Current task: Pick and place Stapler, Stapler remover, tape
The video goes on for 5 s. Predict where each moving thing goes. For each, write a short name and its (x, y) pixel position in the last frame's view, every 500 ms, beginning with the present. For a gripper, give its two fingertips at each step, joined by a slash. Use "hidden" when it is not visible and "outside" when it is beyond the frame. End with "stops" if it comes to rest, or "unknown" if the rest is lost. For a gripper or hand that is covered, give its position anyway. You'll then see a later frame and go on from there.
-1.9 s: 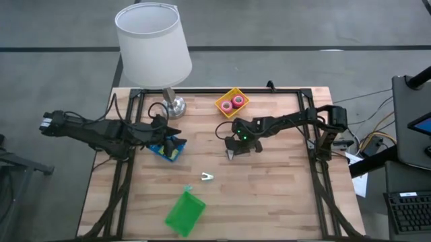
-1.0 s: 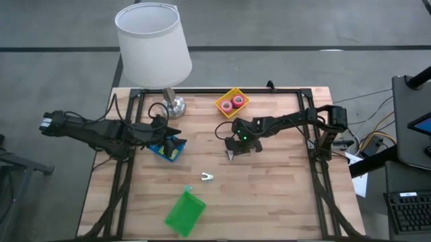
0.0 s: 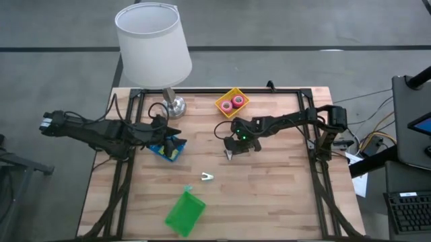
grey staple remover: (229, 154) (225, 154) (221, 154) (218, 154) (215, 155) (213, 156) (212, 155) (203, 153) (197, 148) (196, 151) (195, 154)
robot's left gripper: (181, 132)/(187, 140) (181, 132)/(187, 140) (181, 133)/(186, 141) (180, 135)/(185, 143) (180, 136)/(186, 143) (180, 136)/(186, 144) (180, 136)/(186, 144) (180, 144)/(185, 151) (187, 143)/(190, 151) (189, 147)/(189, 156) (189, 151)/(189, 157)
robot's right gripper: (233, 154)/(233, 154) (233, 154)/(233, 154) (230, 155)/(230, 155) (219, 152)/(219, 152) (218, 153)/(218, 153) (218, 155)/(218, 155) (218, 155)/(218, 155) (210, 153)/(210, 153) (201, 148)/(201, 148) (201, 152)/(201, 152) (201, 152)/(201, 152)

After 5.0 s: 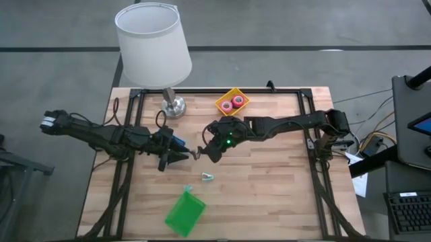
grey staple remover: (195, 154) (195, 154) (195, 154) (196, 155) (195, 158) (185, 181) (185, 203) (188, 205) (192, 208) stops
robot's left gripper: (189, 151)/(189, 157) (190, 151)/(190, 156) (191, 152)/(191, 156) (191, 153)/(191, 155) (190, 159)/(190, 159) (180, 179)/(180, 179) (184, 201)/(184, 202) (186, 209)/(187, 209) (187, 204)/(188, 206) (187, 201)/(188, 204) (190, 184)/(190, 187)
robot's right gripper: (201, 152)/(201, 152) (200, 153)/(200, 153) (201, 153)/(201, 153) (201, 153)/(201, 153) (200, 153)/(201, 153) (205, 155)/(208, 149) (209, 145)/(213, 138) (214, 147)/(217, 140) (215, 148)/(218, 142) (212, 164)/(213, 158) (210, 175)/(211, 170)

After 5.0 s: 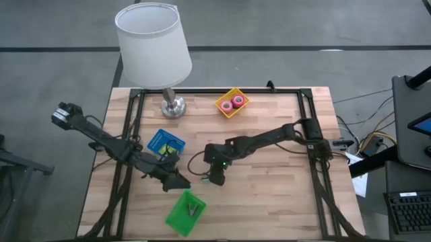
mint staple remover: (207, 177) (207, 177) (207, 177) (207, 177) (206, 173) (203, 163) (201, 157) (201, 155) stops
robot's left gripper: (190, 184)/(190, 187) (189, 183)/(189, 186) (189, 183)/(190, 186) (189, 183)/(190, 186) (189, 182)/(190, 185) (192, 175)/(192, 179) (196, 154)/(197, 161) (196, 154)/(197, 161) (195, 151)/(197, 158) (196, 155)/(196, 157) (196, 156)/(196, 156)
robot's right gripper: (210, 175)/(211, 170) (206, 176)/(207, 170) (205, 176)/(206, 171) (205, 175)/(206, 172) (205, 173)/(205, 173) (202, 162)/(202, 162) (199, 152)/(199, 152) (199, 148)/(199, 148) stops

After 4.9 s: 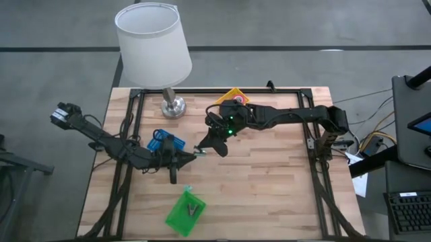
mint staple remover: (200, 151) (201, 155) (195, 182) (181, 204) (185, 212) stops
robot's left gripper: (196, 156)/(196, 156) (196, 159)/(196, 159) (190, 183)/(190, 183) (176, 205)/(176, 205) (180, 213)/(180, 213) (180, 213)/(180, 214) (184, 208)/(185, 210) (180, 189)/(181, 191) (180, 188)/(180, 191) (182, 188)/(183, 190) (182, 185)/(182, 188)

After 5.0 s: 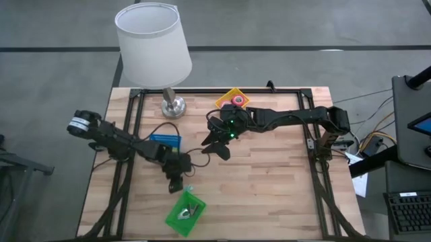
mint staple remover: (188, 190) (188, 190) (188, 190) (187, 190) (187, 186) (186, 190) (185, 202) stops
robot's left gripper: (182, 185)/(182, 188) (185, 187)/(185, 189) (187, 188)/(187, 190) (186, 189)/(186, 190) (186, 180)/(186, 180) (184, 189)/(184, 189) (183, 201)/(183, 201) (186, 197)/(186, 200) (196, 164)/(196, 164) (177, 140)/(177, 141) (161, 131)/(161, 132)
robot's right gripper: (202, 152)/(202, 146) (202, 152)/(202, 146) (202, 152)/(202, 146) (202, 153)/(202, 146) (202, 153)/(202, 146) (202, 153)/(202, 146) (203, 152)/(202, 145) (208, 154)/(208, 147) (213, 146)/(213, 146) (234, 127)/(234, 127) (247, 124)/(247, 124)

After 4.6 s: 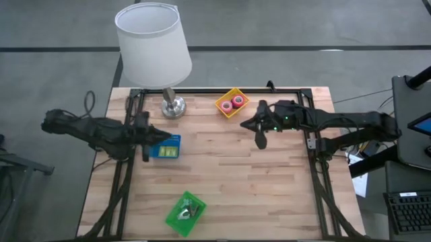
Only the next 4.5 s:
robot's left gripper: (172, 135)/(172, 136) (161, 133)/(161, 134) (164, 142)/(164, 143) stops
robot's right gripper: (238, 126)/(238, 126) (248, 124)/(248, 124) (258, 131)/(258, 131) (271, 129)/(271, 129) stops

